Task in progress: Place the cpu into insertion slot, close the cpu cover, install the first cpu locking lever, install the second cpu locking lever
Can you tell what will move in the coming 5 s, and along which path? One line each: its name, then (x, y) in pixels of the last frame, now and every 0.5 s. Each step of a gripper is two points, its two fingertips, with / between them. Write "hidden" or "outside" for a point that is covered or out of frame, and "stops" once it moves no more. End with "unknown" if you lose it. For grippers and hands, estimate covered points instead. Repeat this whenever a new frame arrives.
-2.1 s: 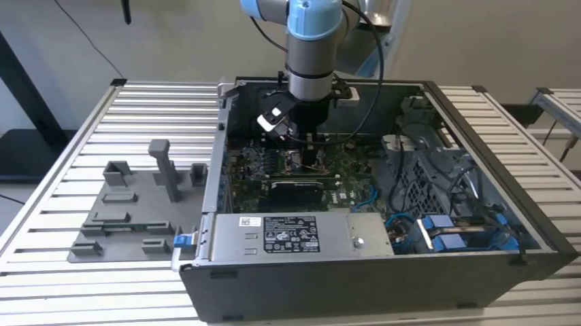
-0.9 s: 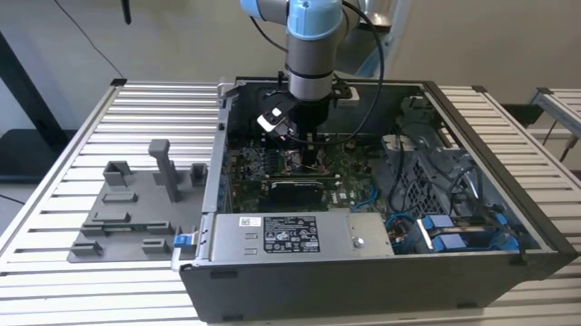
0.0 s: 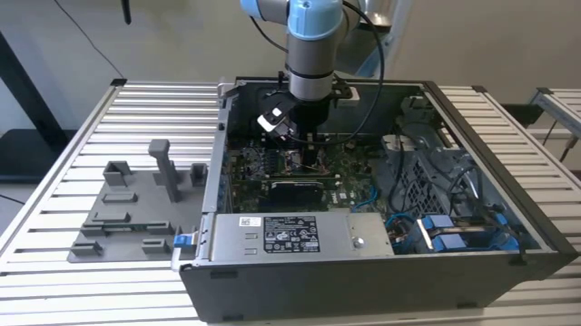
gripper: (306, 171)/(304, 157) (306, 171)/(304, 157) (306, 172)/(304, 155) (307, 165)/(304, 148) (309, 152)/(306, 136) (308, 144)/(308, 144) (325, 144)/(325, 144) (336, 145)/(336, 144) (346, 145)/(346, 145) (352, 142)/(352, 141) (360, 143)/(360, 143)

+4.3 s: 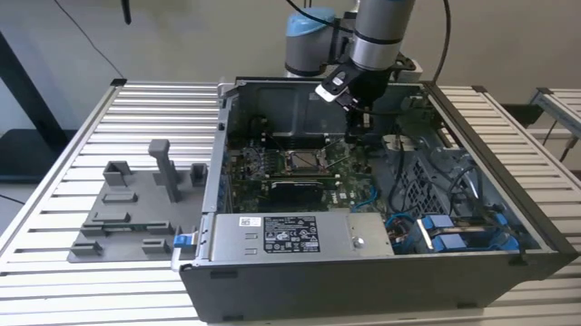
gripper: (350, 143)/(350, 143) (357, 142)/(357, 141) (362, 145)/(362, 145) (362, 148)/(361, 148) (360, 151)/(360, 151) (356, 152)/(356, 151) (353, 151)/(353, 151) (351, 149)/(351, 149) (350, 146)/(350, 146) (346, 144)/(346, 144) (341, 142)/(341, 142)

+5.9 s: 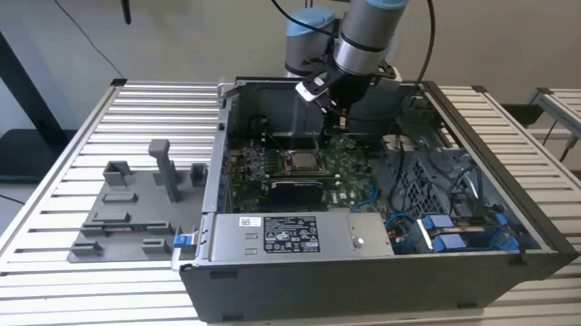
metal CPU cover frame: (318, 148) (315, 150) (312, 153) (309, 156) (306, 159) stops
gripper: (325, 140)/(325, 140) (318, 140)/(318, 140) (315, 140)/(315, 140) (311, 140)/(311, 140) (304, 140)/(304, 140) (299, 142)/(299, 142) (294, 146)/(294, 145) (293, 149)/(293, 149) (292, 152)/(292, 152) (291, 155)/(291, 155) (291, 157)/(291, 157)

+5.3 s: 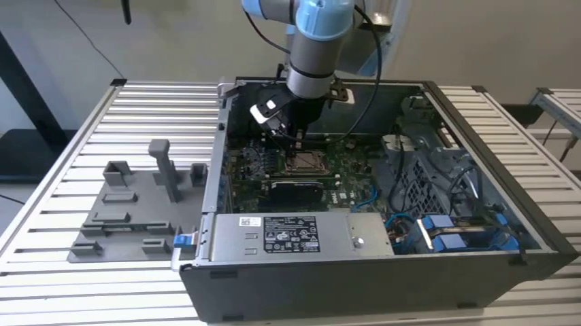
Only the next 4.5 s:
gripper: (290, 157)/(290, 157) (291, 151)/(291, 151) (291, 145)/(291, 145) (291, 141)/(291, 141) (291, 141)/(291, 141) (291, 141)/(291, 141) (291, 141)/(291, 141) (287, 141)/(287, 141) (282, 137)/(282, 136) (277, 128)/(277, 128)

